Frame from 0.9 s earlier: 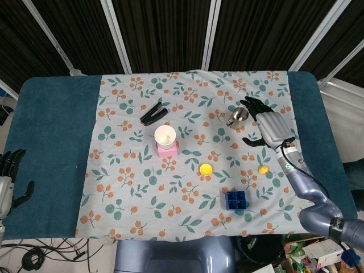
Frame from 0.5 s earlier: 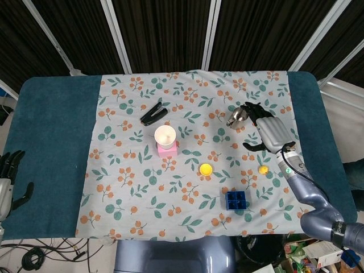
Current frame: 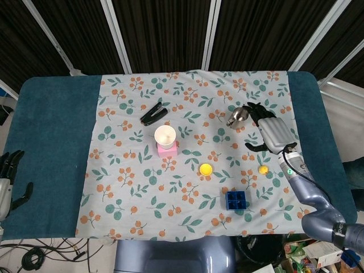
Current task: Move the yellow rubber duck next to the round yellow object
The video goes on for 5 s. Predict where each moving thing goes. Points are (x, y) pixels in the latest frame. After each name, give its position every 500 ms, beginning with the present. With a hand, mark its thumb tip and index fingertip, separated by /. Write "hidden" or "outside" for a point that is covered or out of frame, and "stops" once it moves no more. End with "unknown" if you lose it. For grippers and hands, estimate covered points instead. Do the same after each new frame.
yellow rubber duck: (263, 169) (263, 169) (263, 169) (263, 169) (263, 169) (263, 170) (263, 171) (260, 169) (238, 163) (212, 166) (208, 169)
right robot hand: (246, 144)/(243, 106) (256, 153)/(252, 117) (264, 170)/(258, 144) (265, 175)/(261, 155) (266, 177)/(263, 162) (264, 177)/(262, 165) (262, 176)/(260, 167) (259, 175)/(258, 165) (238, 168)/(235, 159) (213, 171)/(209, 162) (210, 175)/(206, 165)

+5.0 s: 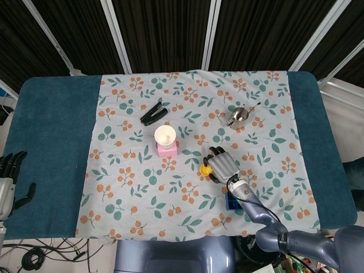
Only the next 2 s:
right robot hand: (210, 175)/(206, 165) (208, 175)/(204, 165) (208, 175)/(200, 159) (214, 175)/(205, 152) (248, 168)/(241, 142)

